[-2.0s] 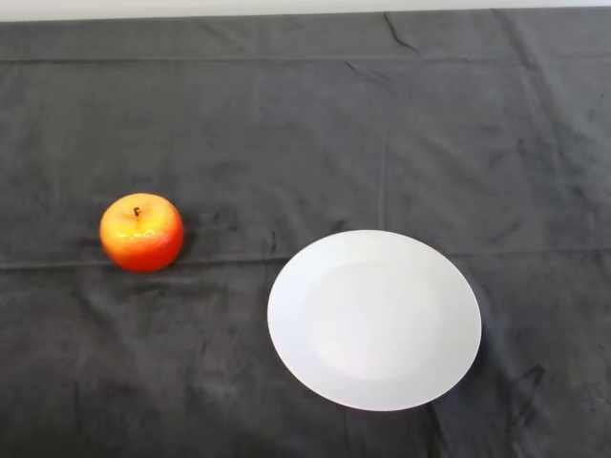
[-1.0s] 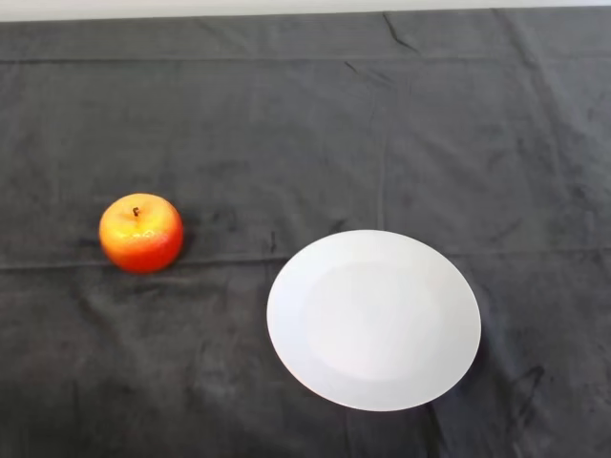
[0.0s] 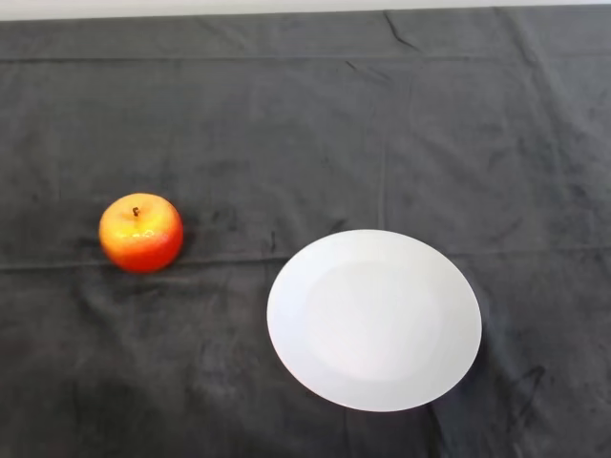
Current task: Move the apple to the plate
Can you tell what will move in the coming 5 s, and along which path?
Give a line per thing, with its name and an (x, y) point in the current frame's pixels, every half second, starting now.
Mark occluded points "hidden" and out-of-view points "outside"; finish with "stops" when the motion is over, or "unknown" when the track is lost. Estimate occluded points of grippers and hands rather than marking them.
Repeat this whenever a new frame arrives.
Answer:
red and yellow apple: (141, 233) (141, 233) (141, 233) (141, 233) (141, 233) (158, 227) (152, 228) (154, 229) (174, 252) (173, 247) (176, 198)
robot's left hand: outside outside (75, 138) (133, 156) (172, 186) (150, 208) (150, 238) (167, 239) (196, 271) (190, 264) (202, 206)

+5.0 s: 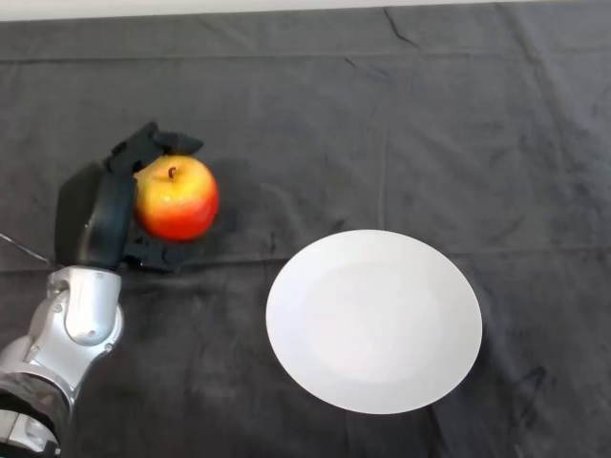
red and yellow apple: (176, 198) (233, 183) (295, 211) (344, 248) (385, 280) (385, 291) (410, 242) (370, 279) stops
robot's left hand: (202, 206) (274, 204) (325, 236) (368, 272) (395, 294) (390, 305) (393, 258) (363, 248) (256, 193) (187, 158) (90, 130)

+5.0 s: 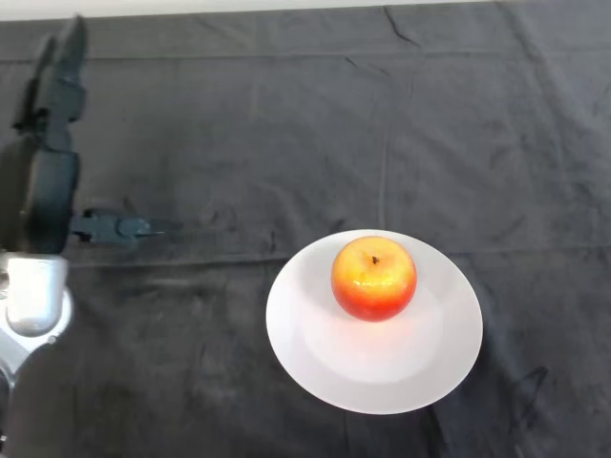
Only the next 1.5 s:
robot's left hand: (90, 130) outside outside outside

